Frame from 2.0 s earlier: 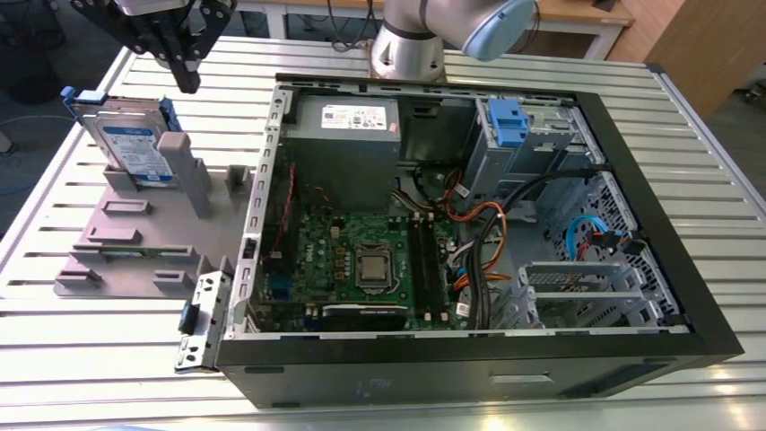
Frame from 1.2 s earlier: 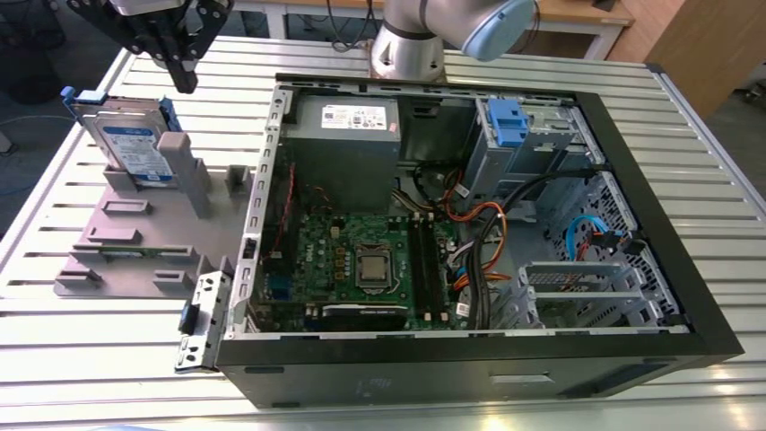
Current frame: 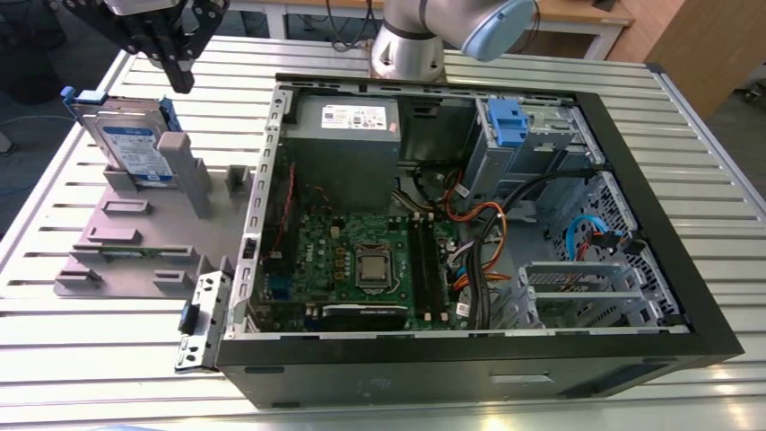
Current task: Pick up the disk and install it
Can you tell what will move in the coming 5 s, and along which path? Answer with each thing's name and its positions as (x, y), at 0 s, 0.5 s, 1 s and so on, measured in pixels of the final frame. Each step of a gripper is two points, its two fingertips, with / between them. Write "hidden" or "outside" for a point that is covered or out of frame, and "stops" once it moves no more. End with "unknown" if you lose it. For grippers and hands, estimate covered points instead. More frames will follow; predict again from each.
gripper: (178, 92)/(187, 92) (176, 92)/(184, 92) (174, 92)/(182, 92) (171, 92)/(180, 92) (170, 92)/(178, 92) (169, 92)/(178, 92) (167, 92)/(176, 92) stops

